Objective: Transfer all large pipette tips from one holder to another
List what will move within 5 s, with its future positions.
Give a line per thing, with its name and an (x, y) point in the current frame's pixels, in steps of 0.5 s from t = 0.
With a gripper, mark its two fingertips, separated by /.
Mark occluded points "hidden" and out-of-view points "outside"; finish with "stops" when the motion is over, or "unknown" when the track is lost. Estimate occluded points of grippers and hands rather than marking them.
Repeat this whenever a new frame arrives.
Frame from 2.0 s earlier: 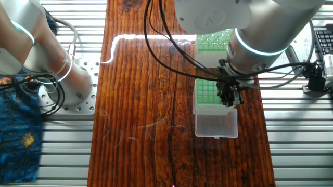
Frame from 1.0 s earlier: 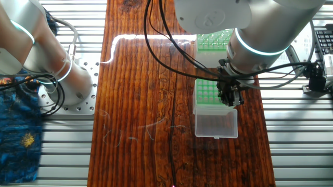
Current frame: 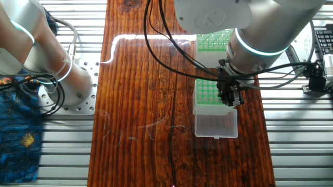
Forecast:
large clear pipette tip: (221, 100) (221, 99) (222, 98) (223, 97) (225, 97) (227, 96) (230, 93) (233, 86) (236, 72) (234, 54) (234, 44)
gripper: (220, 96)/(222, 101) (220, 96)/(222, 101) (221, 97)/(221, 100) (224, 91)/(225, 94) (227, 91)/(228, 94) (232, 87)/(233, 90) (234, 82)/(236, 85) (237, 77)/(239, 80) (240, 59)/(242, 62) (237, 39)/(238, 42) (238, 28)/(239, 31)

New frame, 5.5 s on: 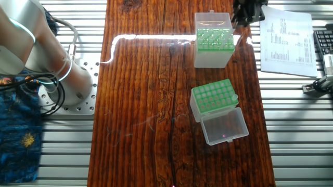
large clear pipette tip: (228, 35) (224, 34) (218, 34) (216, 33) (214, 34) (214, 36) (213, 37) (211, 39) (209, 43) (207, 46) (207, 46)
gripper: (233, 23)/(234, 26) (227, 20)/(228, 23) (222, 21)/(223, 24) (221, 21)/(222, 23) (220, 21)/(221, 24) (219, 23)/(220, 25) (219, 21)/(220, 27) (218, 30)/(220, 36) (233, 60)/(236, 66) (237, 82)/(239, 88) (235, 90)/(237, 96)

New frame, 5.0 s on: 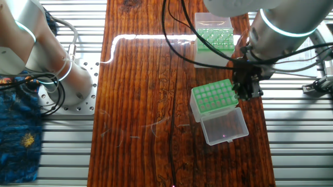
large clear pipette tip: (233, 99) (233, 99) (233, 99) (233, 99) (233, 99) (233, 99) (233, 99) (233, 99) (234, 98) (236, 95) (240, 87)
gripper: (235, 90)/(237, 96) (233, 92)/(235, 97) (233, 93)/(235, 99) (233, 95)/(235, 101) (234, 96)/(236, 101) (233, 95)/(236, 100) (233, 94)/(236, 100) (234, 94)/(236, 100) (234, 95)/(235, 97) (237, 90)/(238, 93) (246, 84)/(247, 86)

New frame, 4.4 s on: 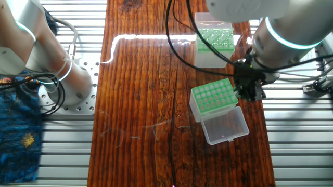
large clear pipette tip: (235, 97) (239, 89) (244, 80) (248, 67) (249, 49) (243, 37) (239, 29) (234, 27) (227, 31) (225, 33) (225, 33)
gripper: (236, 91)/(237, 93) (245, 86)/(246, 89) (249, 73)/(250, 76) (256, 48)/(257, 51) (256, 33)/(257, 35) (248, 20)/(249, 22) (243, 17)/(243, 19) (235, 18)/(236, 21) (234, 17)/(234, 19) (232, 19)/(233, 21) (231, 20)/(232, 22)

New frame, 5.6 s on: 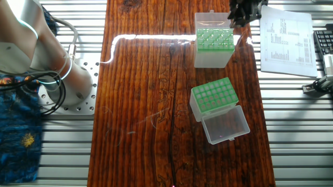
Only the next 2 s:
gripper: (229, 20)/(231, 26) (236, 33)/(238, 39) (251, 65)/(251, 65) (251, 75)/(251, 75) (251, 74)/(251, 74)

